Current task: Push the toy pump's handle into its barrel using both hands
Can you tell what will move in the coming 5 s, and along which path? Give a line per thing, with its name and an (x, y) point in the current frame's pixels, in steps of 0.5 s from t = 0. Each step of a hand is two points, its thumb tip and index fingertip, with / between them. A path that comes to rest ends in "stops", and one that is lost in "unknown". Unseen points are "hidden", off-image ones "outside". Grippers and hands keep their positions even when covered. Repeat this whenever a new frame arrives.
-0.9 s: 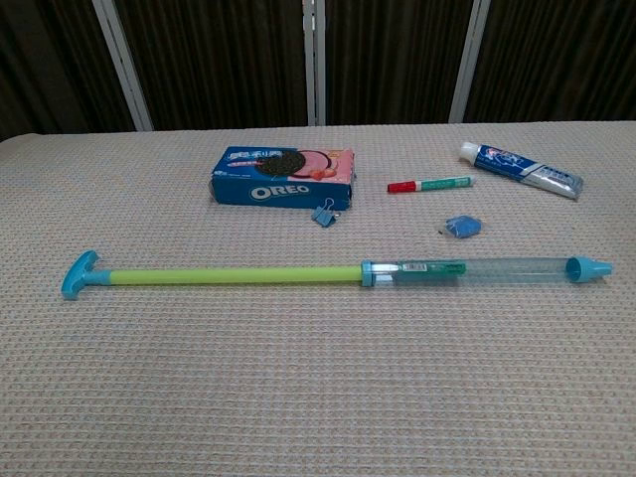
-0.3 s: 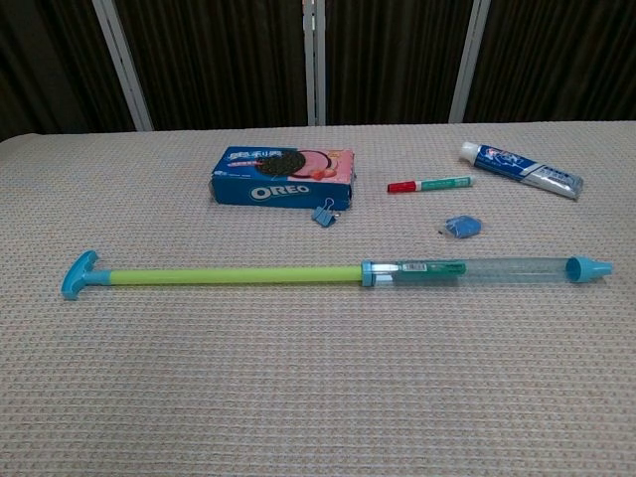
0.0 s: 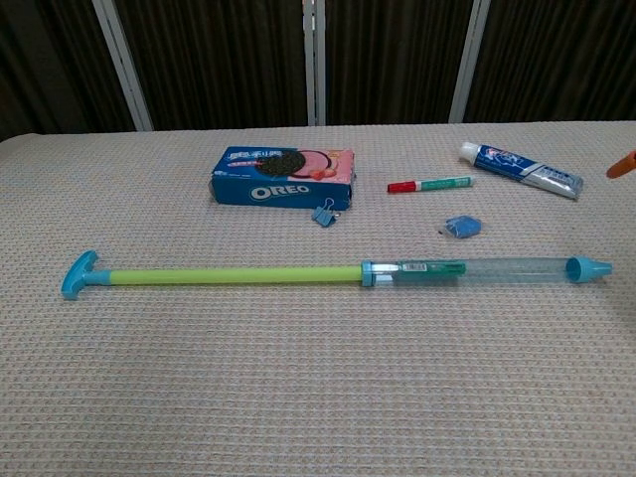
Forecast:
green and blue toy pump: (338, 273) (338, 273) (338, 273) (338, 274) (338, 275) (342, 277) (340, 276) (341, 275) (345, 274) (344, 267) (348, 259)
left robot hand: outside outside outside outside outside (47, 266)/(75, 231) (78, 278)/(101, 250) (90, 285)/(108, 264) (98, 289)/(111, 270) (104, 278)/(116, 260) (140, 269)/(150, 252)
right robot hand: (634, 234)/(608, 175) (568, 275)/(544, 241) (542, 285)/(520, 255) (528, 286)/(515, 262) (526, 284)/(516, 262) (530, 285)/(519, 263) (527, 283)/(517, 261) (528, 281)/(518, 259) (532, 278)/(522, 256) (523, 274)/(514, 252) (488, 271)/(480, 249)

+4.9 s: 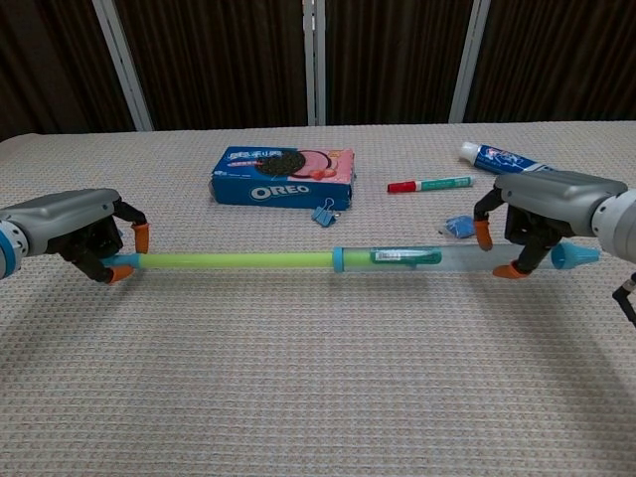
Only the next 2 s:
green and blue toy pump: (347, 259) (352, 259) (352, 261) (348, 263) (333, 263)
left robot hand: (132, 269)/(142, 252) (173, 267)/(182, 250) (191, 268)/(200, 251) (195, 269)/(208, 234) (153, 265)/(181, 166)
right robot hand: (494, 271)/(487, 249) (462, 272)/(454, 248) (443, 276)/(436, 252) (438, 276)/(424, 238) (477, 267)/(431, 172)

